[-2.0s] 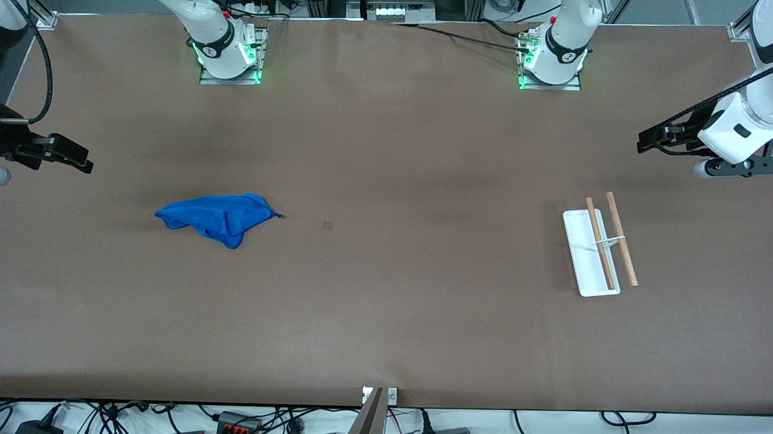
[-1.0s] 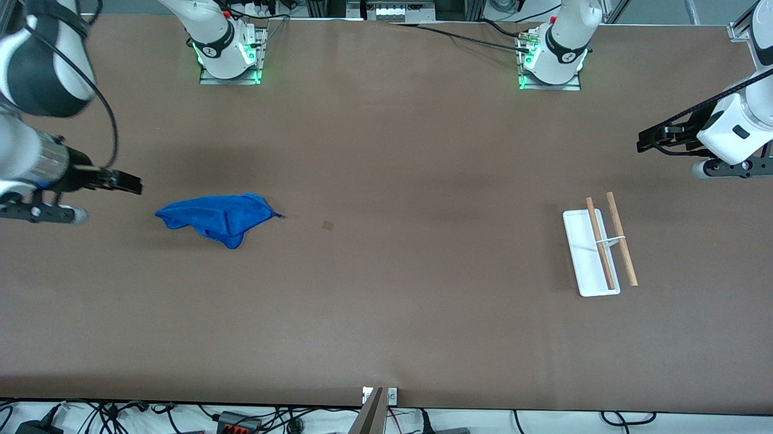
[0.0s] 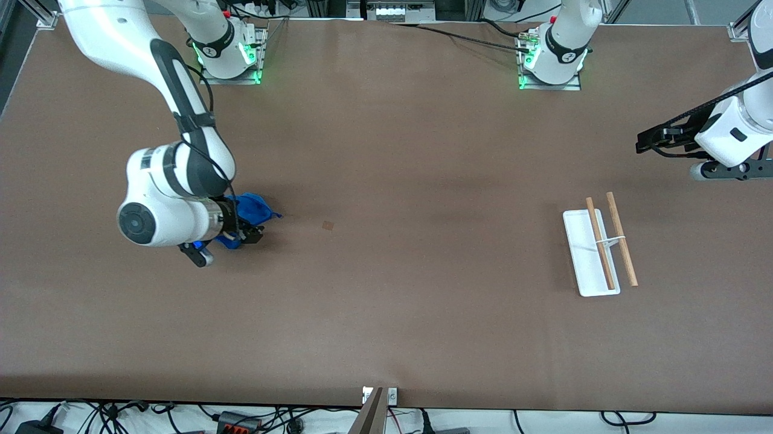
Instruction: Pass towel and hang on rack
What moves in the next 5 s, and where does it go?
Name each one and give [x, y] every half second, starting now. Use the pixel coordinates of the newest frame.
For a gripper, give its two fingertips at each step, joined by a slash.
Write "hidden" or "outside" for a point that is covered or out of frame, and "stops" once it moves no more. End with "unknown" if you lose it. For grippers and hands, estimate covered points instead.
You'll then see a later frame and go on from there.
blue towel: [220, 218] [220, 218] [220, 218] [218, 218] [249, 216] [318, 212] [387, 208] [410, 191] [430, 174] [448, 158] [465, 171]
robot's left gripper: [639, 149]/[684, 147] [639, 149]/[684, 147] [639, 149]/[684, 147] [639, 149]/[684, 147] [639, 148]/[684, 147] [639, 148]/[684, 147] [639, 149]/[684, 149] [649, 167]/[694, 183] [630, 176]/[660, 207] [595, 176]/[615, 207] [552, 177]/[565, 212]
robot's right gripper: [237, 206]/[260, 229] [260, 205]/[278, 229] [263, 201]/[280, 225] [272, 206]/[279, 215] [276, 211]/[276, 211] [295, 199]/[295, 200] [361, 164]/[361, 164] [443, 126]/[444, 126] [474, 112]/[475, 111] stops

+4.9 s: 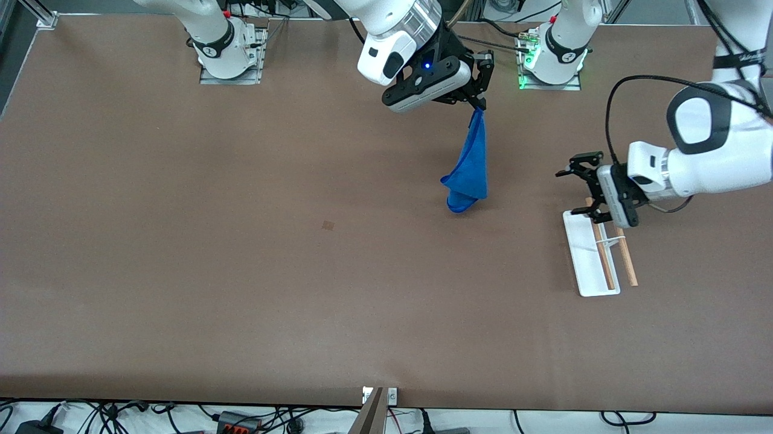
blue towel: [467, 171] [449, 172] [452, 170] [455, 168] [456, 167] [455, 169] [457, 173] [464, 184] [510, 203] [556, 222] [590, 229]
robot's left gripper: [557, 176]/[571, 211] [520, 185]/[527, 219] [495, 190]/[501, 225] [479, 189]/[482, 223] [466, 190]/[468, 224] [452, 199]/[452, 212] [454, 211]/[454, 212] [472, 222]/[472, 223] [526, 226]/[527, 227] [582, 226]/[583, 227] [635, 224]/[635, 225]
robot's right gripper: [480, 109]/[480, 109] [479, 111]/[479, 111] [479, 111]/[479, 111] [478, 111]/[479, 111] [478, 113]/[479, 112] [477, 115]/[478, 115] [476, 117]/[477, 117] [469, 123]/[479, 120] [413, 156]/[457, 145] [294, 204]/[341, 204] [209, 225]/[254, 234]

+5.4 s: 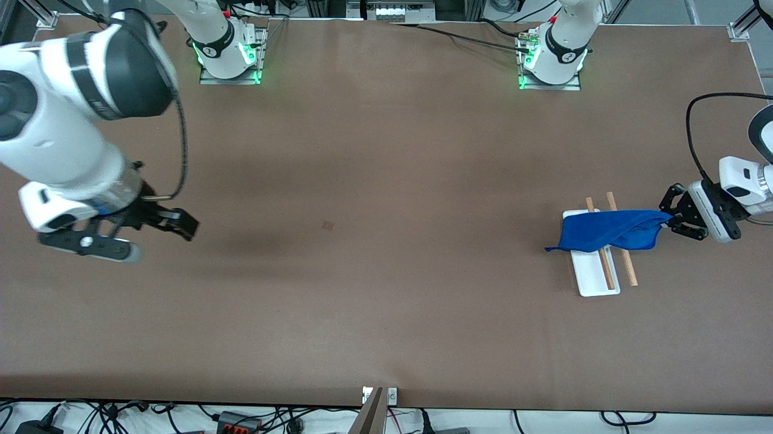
robot's left gripper: [650, 223]/[651, 224] [661, 231]/[661, 232] [659, 231]/[660, 232] [651, 235]/[652, 237] [649, 230]/[660, 249] [689, 210]/[703, 244] [739, 181]/[758, 219] [716, 176]/[737, 212] [692, 160]/[736, 177] [675, 142]/[724, 146] [674, 127]/[723, 126]
robot's right gripper: [139, 229]/[184, 239] [50, 203]/[99, 207] [31, 196]/[80, 198] [33, 187]/[82, 189] [50, 169]/[96, 171] [43, 172]/[91, 174] [43, 171]/[90, 172] [45, 170]/[93, 171] [48, 169]/[95, 170] stops

